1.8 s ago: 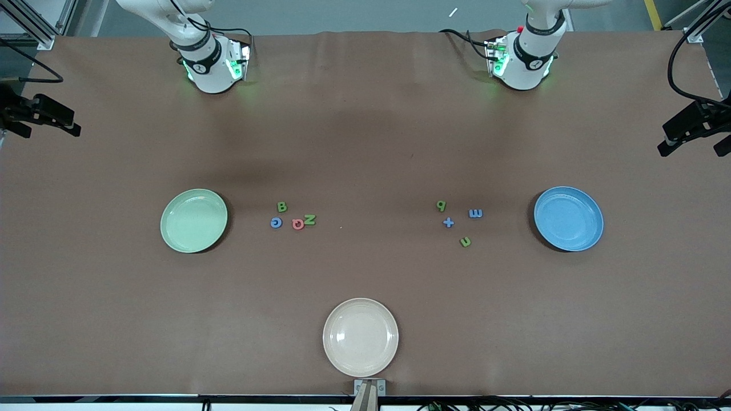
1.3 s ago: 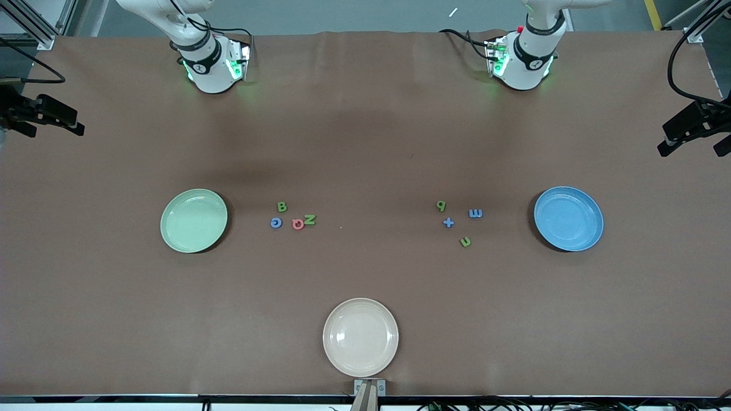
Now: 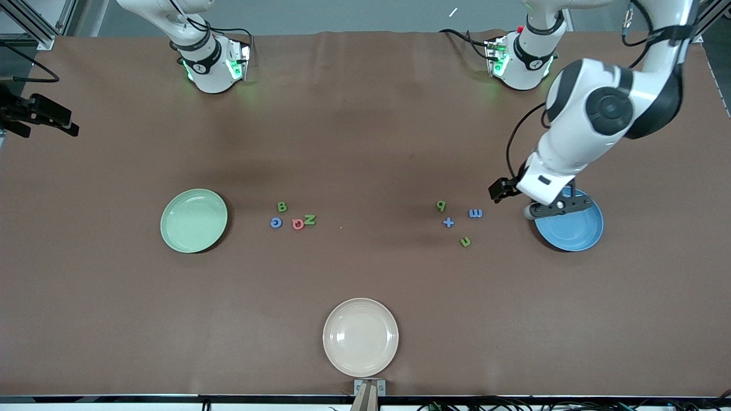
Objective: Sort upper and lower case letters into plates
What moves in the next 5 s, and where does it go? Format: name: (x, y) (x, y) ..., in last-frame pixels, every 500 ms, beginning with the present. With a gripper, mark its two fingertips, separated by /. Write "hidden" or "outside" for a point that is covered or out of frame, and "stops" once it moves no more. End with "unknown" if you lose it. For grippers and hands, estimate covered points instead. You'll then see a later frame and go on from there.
robot's left gripper: (495, 201)/(530, 195) (464, 214)/(494, 206) (460, 212)/(489, 208) (461, 211)/(487, 209) (460, 214)/(484, 212) (466, 215)/(483, 214) (469, 217)/(481, 216) (508, 209)/(522, 209) (558, 197)/(571, 199) (564, 206)/(577, 210) (568, 207)/(580, 212)
robot's right gripper: (32, 134)/(77, 132) (36, 142)/(80, 141) (52, 165)/(93, 164) (91, 190)/(128, 193) (181, 212)/(213, 219) (246, 215)/(273, 222) (262, 218)/(285, 223) (267, 219)/(283, 223) (271, 220)/(282, 223) (261, 223)/(270, 226) (211, 225)/(221, 228)

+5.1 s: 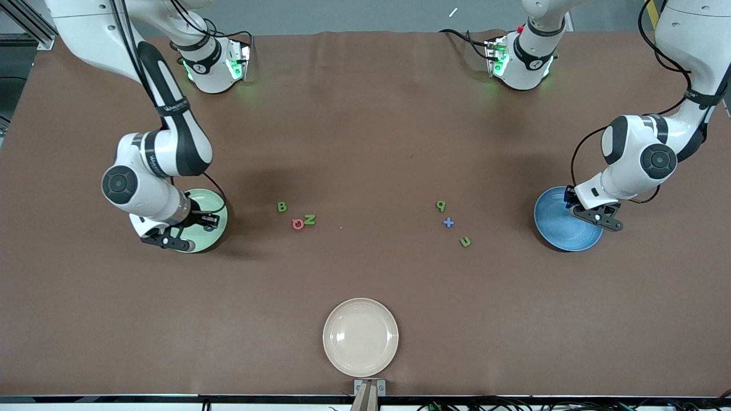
robot's left gripper: (569, 207)/(581, 212) (564, 207)/(588, 216) (533, 215)/(565, 222) (471, 230)/(500, 224) (457, 250)/(480, 234) (455, 249)/(473, 235) (456, 248)/(470, 237) (462, 247)/(468, 243) (489, 241)/(496, 237) (542, 214)/(551, 212) (550, 212)/(558, 211)
robot's right gripper: (206, 223)/(216, 225) (183, 210)/(193, 212) (187, 206)/(197, 207) (190, 206)/(201, 207) (181, 205)/(209, 208) (215, 201)/(244, 204) (246, 202)/(276, 201) (260, 204)/(287, 203) (271, 207)/(292, 206) (277, 206)/(292, 206) (277, 205)/(292, 205)

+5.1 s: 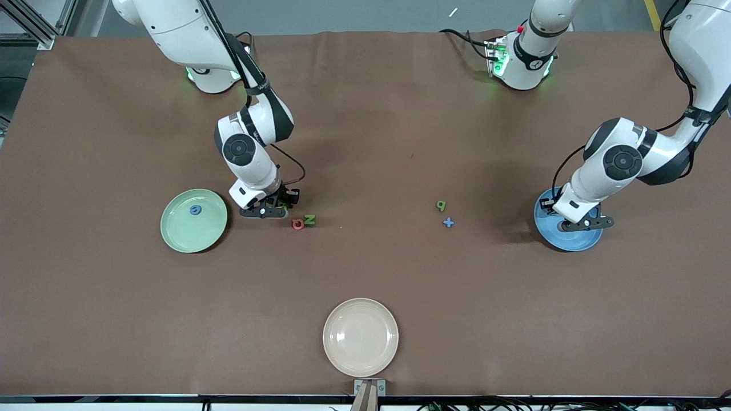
green letter B: (282, 207) hidden hidden hidden (207, 210) (210, 210) (211, 210) (211, 210) hidden (211, 210) (211, 210)
robot's left gripper: (549, 212)/(558, 212) (549, 211)/(558, 210) (547, 211)/(563, 210) (530, 215)/(561, 214) (476, 224)/(505, 214) (450, 229)/(473, 214) (439, 234)/(459, 219) (441, 232)/(456, 221) (440, 229)/(452, 220) (443, 227)/(449, 223) (465, 220)/(473, 216)
robot's right gripper: (277, 205)/(292, 205) (279, 206)/(286, 206) (257, 209)/(265, 209) (204, 212)/(212, 211) (203, 209)/(210, 209) (206, 207)/(214, 207) (204, 207)/(218, 207) (193, 207)/(222, 208) (230, 211)/(257, 220) (278, 213)/(300, 230) (285, 215)/(304, 230)

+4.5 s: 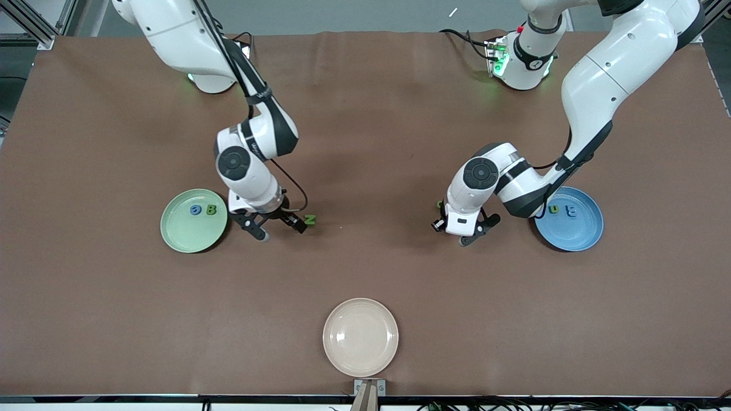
red letter Q: hidden hidden (298, 224) hidden hidden hidden (186, 225) (182, 224) (185, 226) stops
robot's left gripper: (442, 227)/(449, 223) (471, 219)/(478, 215) (529, 213)/(538, 210) (569, 215)/(578, 214) (580, 222)/(589, 222) (576, 225)/(585, 225) (577, 227)/(587, 227) (555, 226)/(585, 225) (494, 215)/(525, 208) (441, 208)/(471, 203) (426, 207)/(454, 204)
robot's right gripper: (280, 213)/(302, 229) (285, 215)/(304, 230) (291, 215)/(307, 227) (294, 219)/(304, 226) (277, 221)/(288, 228) (210, 224)/(224, 229) (183, 221)/(196, 224) (177, 219)/(190, 221) (179, 222)/(192, 224) (179, 223)/(193, 226) (175, 220)/(203, 226)

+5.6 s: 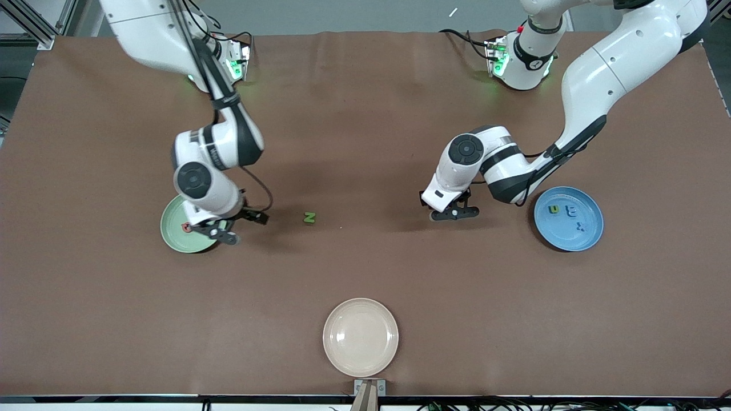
green letter Z: (310, 218) (310, 218) (310, 218) (310, 218) (309, 218) (291, 221) (241, 227) (205, 227) stops
robot's left gripper: (430, 206)/(448, 204) (432, 206)/(443, 205) (437, 210)/(445, 209) (477, 218)/(486, 216) (540, 222)/(549, 221) (565, 226)/(574, 226) (555, 231)/(564, 230) (554, 232)/(572, 231) (552, 234)/(583, 233) (551, 229)/(581, 230) (531, 215)/(562, 216)
robot's right gripper: (234, 210)/(261, 220) (272, 206)/(300, 213) (291, 209)/(314, 214) (298, 212)/(319, 216) (307, 215)/(318, 217) (298, 218)/(308, 220) (237, 222)/(248, 223) (191, 222)/(201, 221) (191, 225)/(202, 224) (196, 223)/(206, 222) (195, 223)/(209, 222)

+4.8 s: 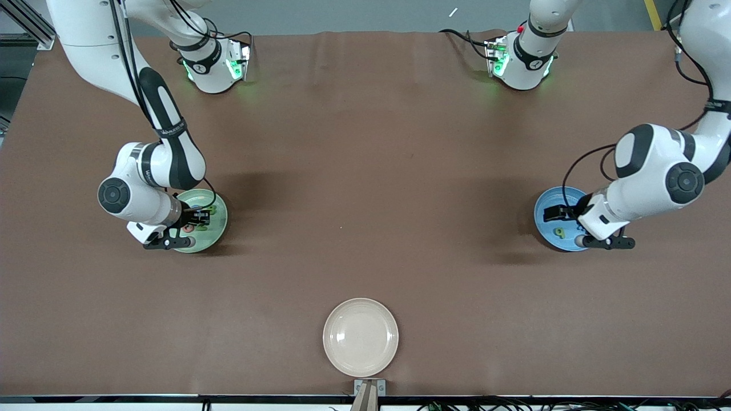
robot's left gripper: (544, 219)/(575, 221) (512, 209)/(544, 211) (534, 203)/(568, 202) (599, 180)/(641, 177) (656, 147)/(703, 143) (655, 144)/(703, 141) (656, 153)/(704, 150) (654, 164)/(699, 161) (641, 163)/(687, 162) (647, 162)/(694, 161) (648, 162)/(695, 161)
robot's right gripper: (197, 223)/(207, 222) (187, 224)/(213, 221) (169, 221)/(200, 218) (112, 221)/(150, 217) (51, 219)/(91, 221) (45, 221)/(86, 222) (51, 217)/(93, 217) (56, 213)/(97, 213) (57, 192)/(98, 190) (55, 176)/(97, 173) (49, 162)/(93, 159)

